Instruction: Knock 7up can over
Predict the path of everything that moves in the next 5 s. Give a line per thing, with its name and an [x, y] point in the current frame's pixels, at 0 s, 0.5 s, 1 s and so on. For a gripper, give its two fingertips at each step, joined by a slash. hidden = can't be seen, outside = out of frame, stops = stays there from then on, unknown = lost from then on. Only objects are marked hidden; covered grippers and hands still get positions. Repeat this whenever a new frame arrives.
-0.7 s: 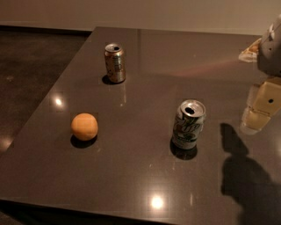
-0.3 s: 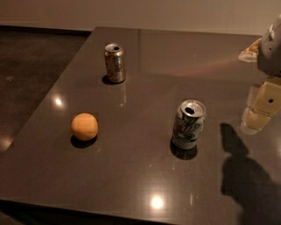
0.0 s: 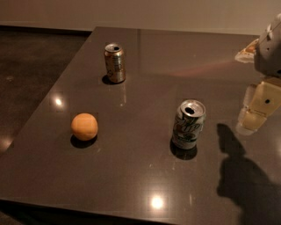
silver and green 7up can: [188, 124] [188, 124] [188, 124] [188, 124] [188, 124] [189, 121] [191, 116] [188, 114] [189, 121] [190, 129] [190, 133]
robot gripper: [241, 132]/[236, 58] [217, 142]/[214, 68] [203, 145]/[202, 76] [193, 146]/[193, 82] [183, 147]/[184, 89] [182, 129]/[183, 100] [183, 123]/[184, 94] [182, 124]/[183, 90] [185, 133]/[184, 99] [186, 142]/[184, 109] [184, 147]/[181, 116]

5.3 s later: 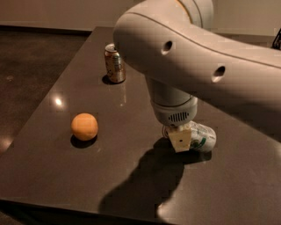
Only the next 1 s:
silver and green 7up can: [190, 136] [187, 138] [184, 141]
robot gripper: [183, 151]/[180, 120] [183, 161]/[179, 116] [183, 171]/[178, 112]

